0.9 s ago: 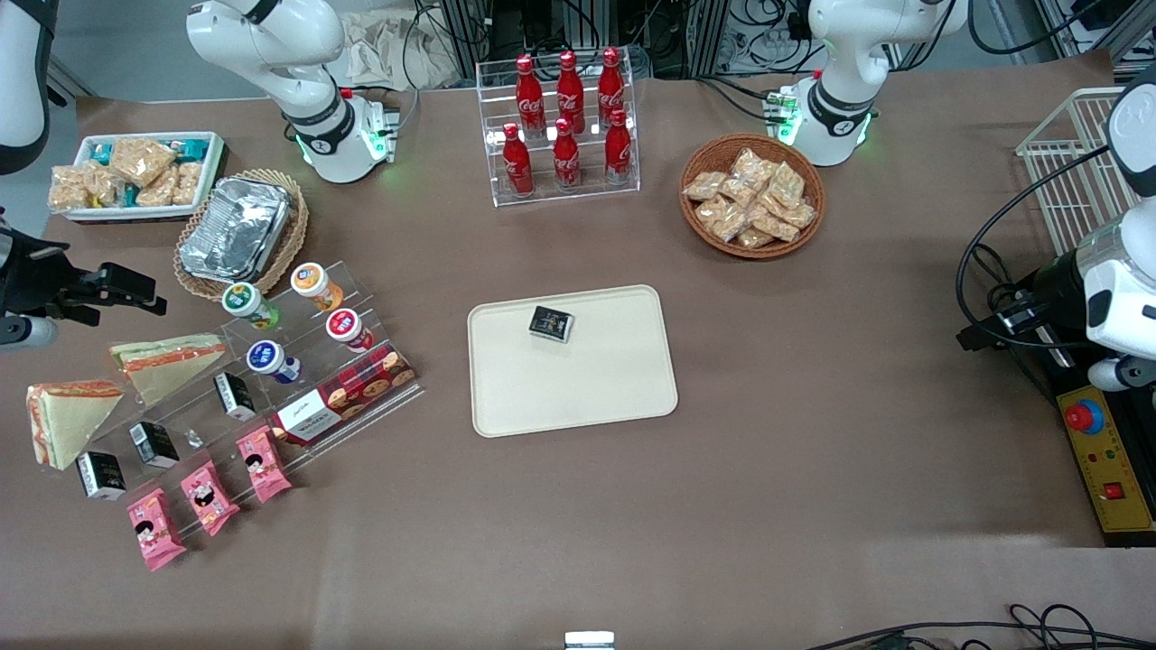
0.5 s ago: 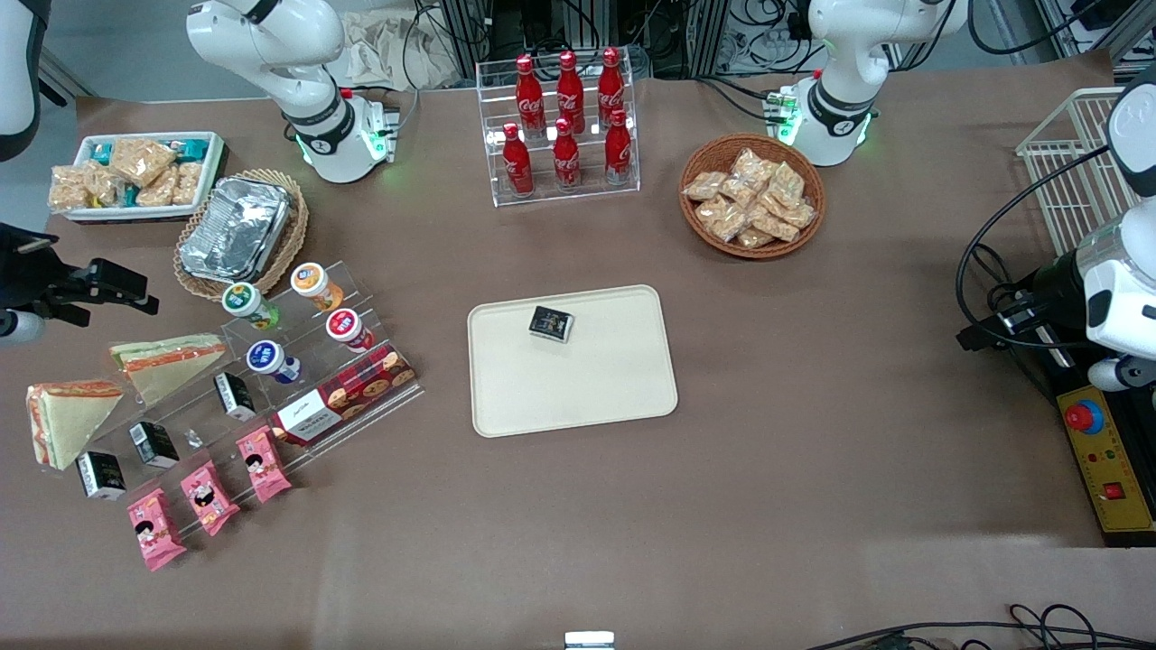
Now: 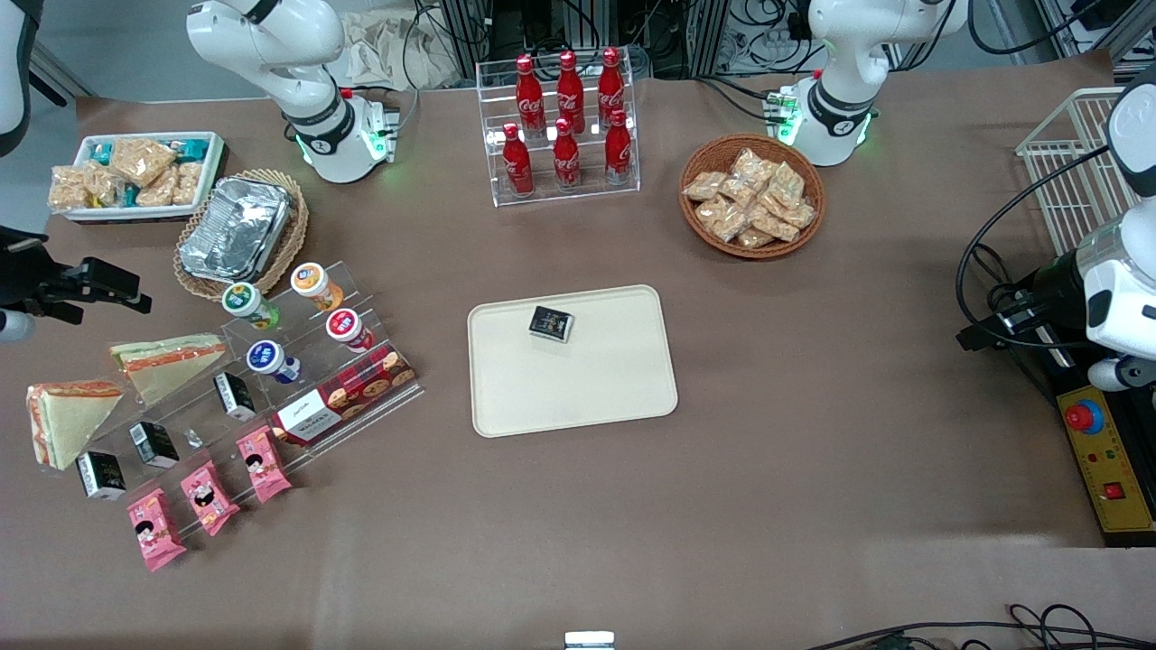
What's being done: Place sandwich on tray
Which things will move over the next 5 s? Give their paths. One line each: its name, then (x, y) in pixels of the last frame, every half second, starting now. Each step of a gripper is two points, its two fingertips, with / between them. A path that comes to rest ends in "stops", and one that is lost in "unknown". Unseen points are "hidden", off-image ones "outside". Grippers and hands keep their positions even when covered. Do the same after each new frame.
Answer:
wrapped triangular sandwich: (70, 419) (70, 419) (70, 419) (70, 419) (70, 419) (70, 419) (70, 419) (70, 419) (67, 415) (61, 405) (56, 396)
gripper: (86, 317)/(148, 307) (67, 311)/(128, 305) (36, 306)/(100, 304) (32, 322)/(92, 329) (24, 342)/(75, 357) (3, 369)/(51, 387) (26, 381)/(67, 401) (41, 390)/(79, 410) (57, 399)/(72, 407) (45, 375)/(56, 377) (45, 374)/(57, 375)

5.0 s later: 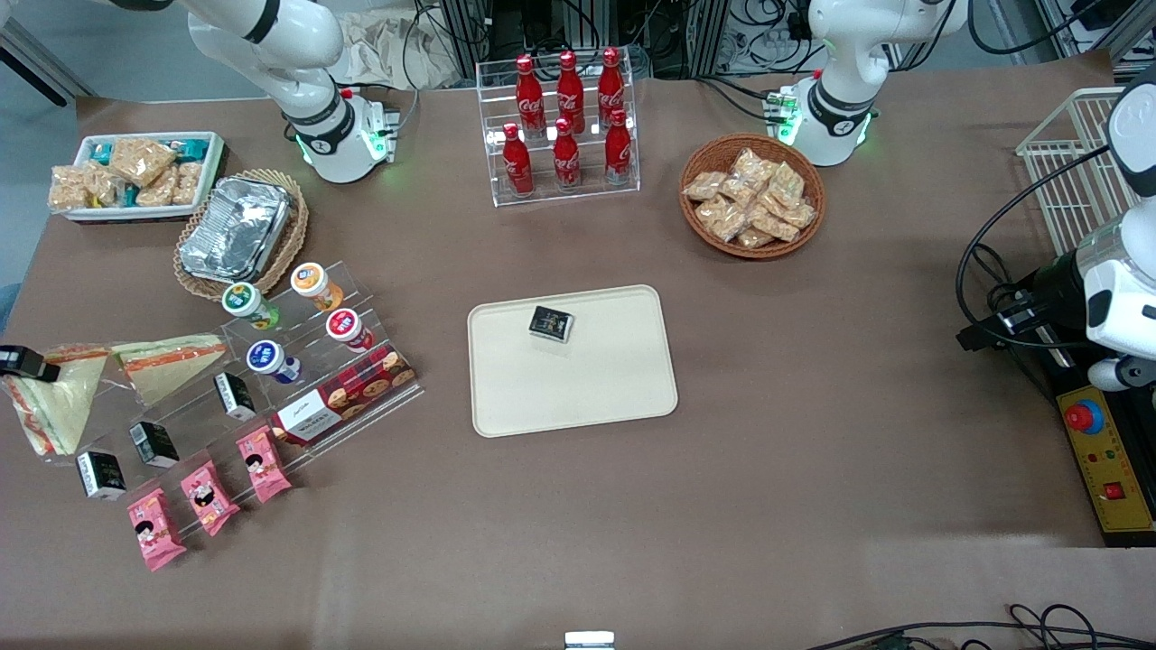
wrapped triangular sandwich: (56, 395) (200, 393) (345, 392) (473, 390) (542, 389) (567, 392) (569, 397) stops
gripper: (45, 373)/(57, 374) (139, 365)/(152, 362) (331, 340)/(343, 331) (439, 381)/(446, 370) (528, 387)/(531, 376) (552, 389)/(553, 379) (555, 396)/(556, 384) (549, 413)/(556, 375) (476, 421)/(498, 366) (318, 407)/(370, 361) (170, 401)/(233, 366)

